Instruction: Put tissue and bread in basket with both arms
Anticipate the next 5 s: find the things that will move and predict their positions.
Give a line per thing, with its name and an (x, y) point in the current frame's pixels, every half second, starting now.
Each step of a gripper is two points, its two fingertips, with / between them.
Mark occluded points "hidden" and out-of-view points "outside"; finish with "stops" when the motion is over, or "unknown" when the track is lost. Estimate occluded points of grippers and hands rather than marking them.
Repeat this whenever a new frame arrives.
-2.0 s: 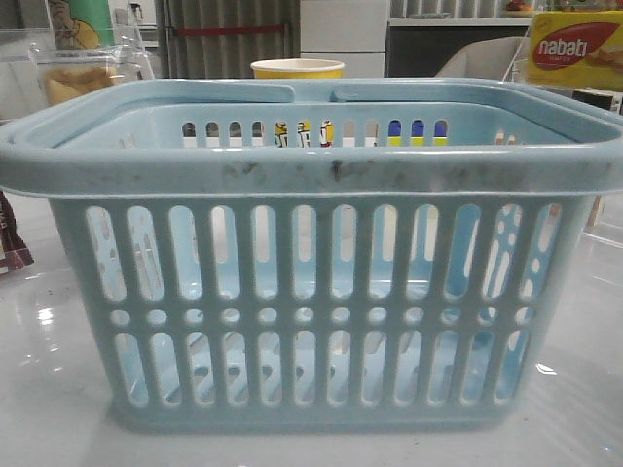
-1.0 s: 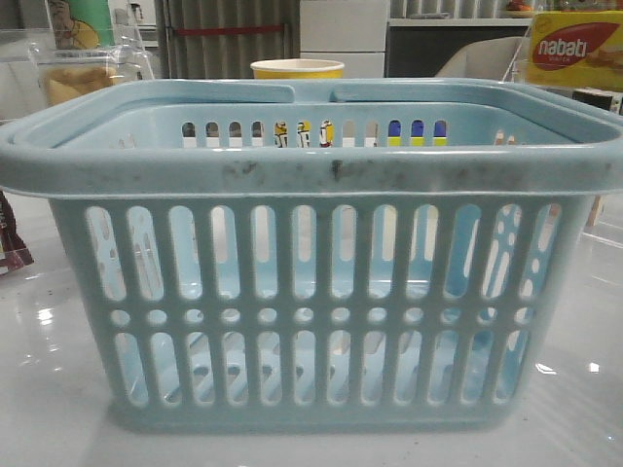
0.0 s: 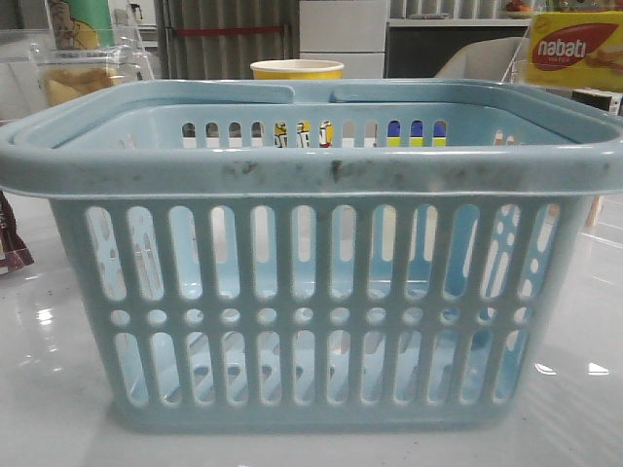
black tissue pack: hidden hidden (362, 181) (400, 338) (406, 365) stops
bread in clear wrapper: (90, 95) (90, 95) (90, 95) (90, 95) (90, 95) (90, 95) (90, 95) (90, 95) (101, 95) (88, 51) hidden
left gripper: outside outside outside outside outside outside (67, 75)/(1, 72) (95, 96)/(16, 99) (91, 100)/(62, 106) (63, 47)/(53, 55) outside

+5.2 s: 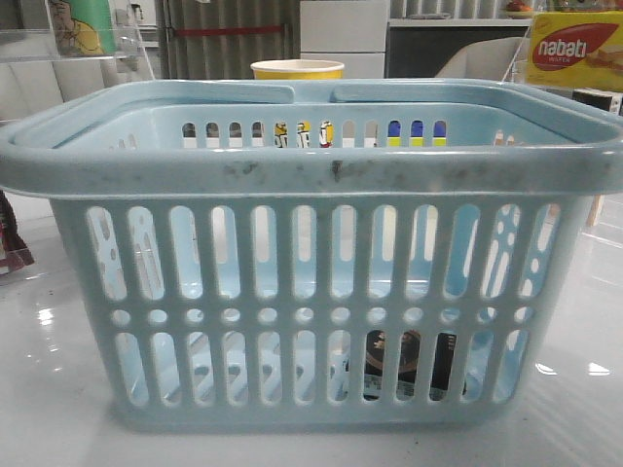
bread in clear wrapper: hidden (246, 52) (260, 222) (253, 309) stops
left gripper: outside (232, 58)/(220, 66) (240, 60)/(193, 61) outside outside outside outside outside outside outside outside

